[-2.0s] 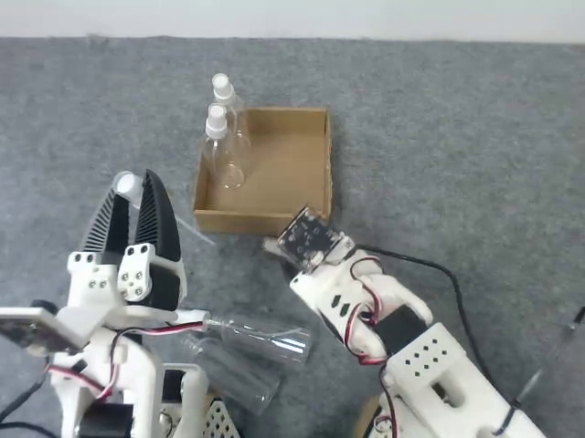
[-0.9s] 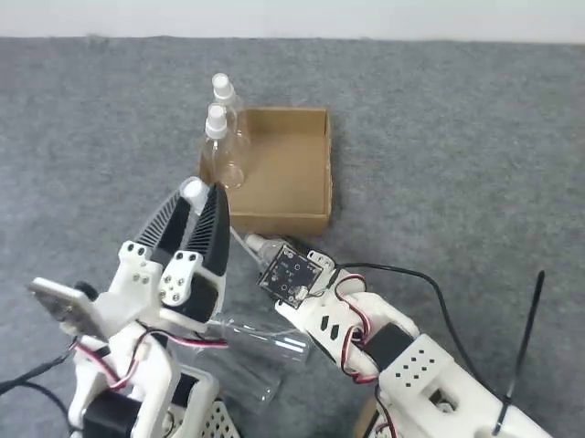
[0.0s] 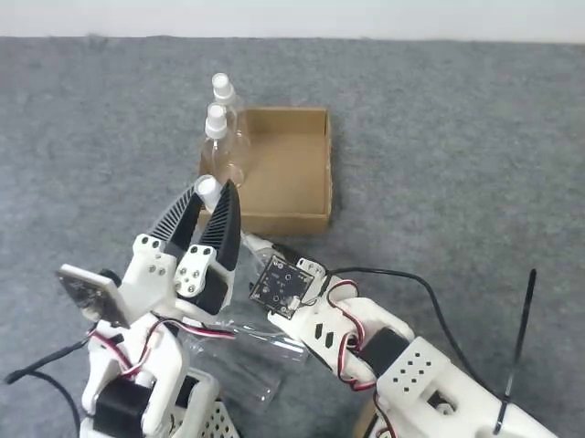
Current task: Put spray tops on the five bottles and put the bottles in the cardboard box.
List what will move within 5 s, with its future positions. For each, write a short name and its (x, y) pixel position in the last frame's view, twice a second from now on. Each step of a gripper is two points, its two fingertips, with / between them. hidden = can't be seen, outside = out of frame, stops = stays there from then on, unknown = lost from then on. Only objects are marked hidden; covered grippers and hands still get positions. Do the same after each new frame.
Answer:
white spray top with tube: (218, 204) (229, 212) (243, 219) (249, 221) (258, 227) (271, 249) (272, 250) (275, 254) stops
left gripper: (196, 183)/(229, 179) (211, 190)/(241, 188) (229, 198)/(257, 199) (233, 204)/(263, 203) (249, 206)/(275, 211) (261, 214)/(289, 227) (261, 214)/(292, 226) (232, 204)/(264, 211) (206, 194)/(237, 196) (145, 192)/(176, 187) (108, 215)/(136, 204)
right gripper: (255, 273)/(277, 244) (257, 272)/(280, 242) (260, 271)/(284, 241) (262, 270)/(287, 237) (263, 270)/(288, 237) stops

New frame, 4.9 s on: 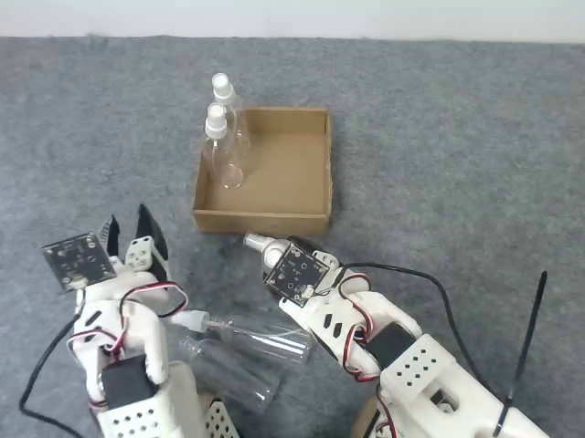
white spray top with tube: (276, 255) (282, 250) hidden hidden (282, 188) (281, 178) (259, 178) (224, 162) (217, 157) (223, 145) (222, 145)
clear plastic bottle: (279, 255) (285, 253) hidden hidden (282, 191) (277, 178) (252, 176) (226, 170) (221, 172) (224, 161) (224, 161)
left gripper: (113, 214)/(142, 203) (86, 218)/(113, 204) stops
right gripper: (264, 272)/(291, 236) (270, 268)/(297, 232) (276, 270)/(305, 235) (268, 243)/(300, 206) (259, 217)/(295, 177) (247, 194)/(288, 148) (223, 194)/(264, 144) (203, 189)/(240, 142) (197, 183)/(233, 148) (203, 170)/(239, 141) (204, 171)/(239, 142)

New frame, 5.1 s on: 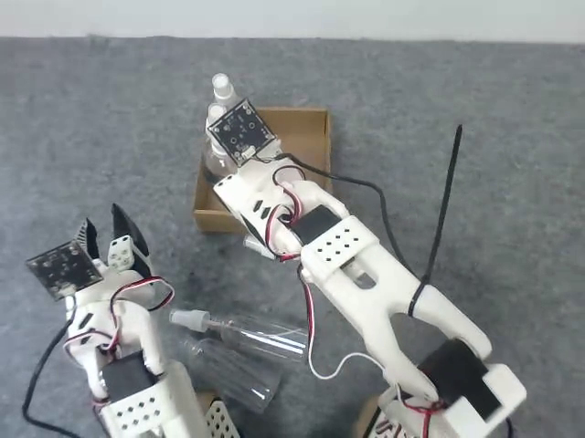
white spray top with tube: (221, 146) (219, 154) (217, 163) (218, 168) (219, 171) (218, 171) (218, 171) hidden hidden hidden hidden
clear plastic bottle: (223, 162) (223, 170) (222, 177) (223, 182) (225, 185) (225, 185) (226, 186) stops
right gripper: (204, 172)/(239, 142) (202, 178)/(237, 150) (200, 184)/(236, 157) (202, 191)/(238, 163) (205, 196)/(240, 167) (205, 195)/(239, 167) (206, 196)/(242, 166) (213, 198)/(253, 163) (215, 196)/(259, 161) (219, 206)/(266, 169) (226, 213)/(273, 174)

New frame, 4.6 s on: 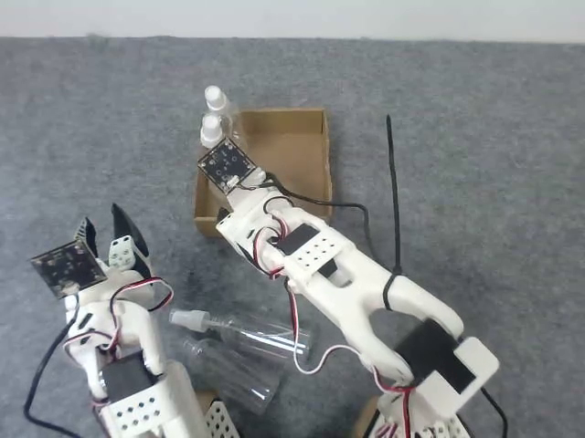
left gripper: (86, 216)/(113, 203) (86, 216)/(113, 203) (86, 216)/(113, 203) (79, 219)/(106, 204) (58, 226)/(84, 208) (43, 230)/(68, 211) stops
right gripper: (220, 208)/(267, 172) (227, 214)/(274, 175) (234, 219)/(282, 178) (242, 223)/(292, 179) (247, 231)/(301, 186) (241, 270)/(288, 217) (233, 307)/(271, 251) (225, 324)/(256, 266) (227, 330)/(253, 276) (234, 336)/(258, 294) (259, 319)/(277, 283)

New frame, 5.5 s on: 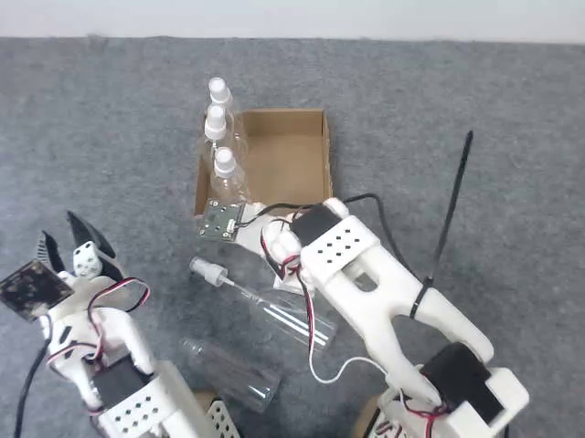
clear plastic bottle: (292, 318) (291, 317) (290, 317) (293, 315) (297, 314) (301, 312) (309, 312) stops
right gripper: (279, 294)/(294, 266) (270, 303)/(286, 271) (261, 311)/(279, 276) (259, 317)/(277, 279) (259, 322)/(277, 282) (259, 327)/(277, 285) (262, 325)/(283, 285) (264, 325)/(286, 284) (266, 326)/(288, 284) stops

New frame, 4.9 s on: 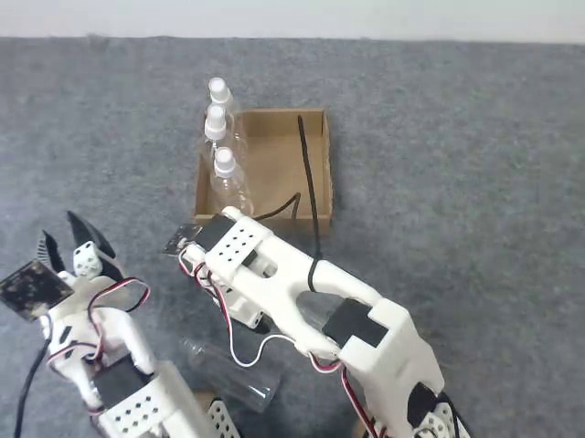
left gripper: (43, 230)/(68, 211) (43, 230)/(68, 211) (43, 230)/(68, 210) (43, 229)/(68, 210) (57, 227)/(82, 208) (78, 226)/(106, 210) (89, 227)/(121, 213) (91, 221)/(127, 208) (98, 217)/(138, 209) (125, 225)/(167, 219) (150, 242)/(194, 238)
right gripper: (269, 324)/(288, 287) (265, 315)/(289, 286) (276, 315)/(300, 286) (287, 315)/(311, 286) (297, 305)/(322, 277) (301, 296)/(326, 268) (301, 295)/(326, 267) (301, 295)/(326, 267) (321, 284)/(350, 261) (347, 276)/(379, 256) (354, 275)/(387, 255)

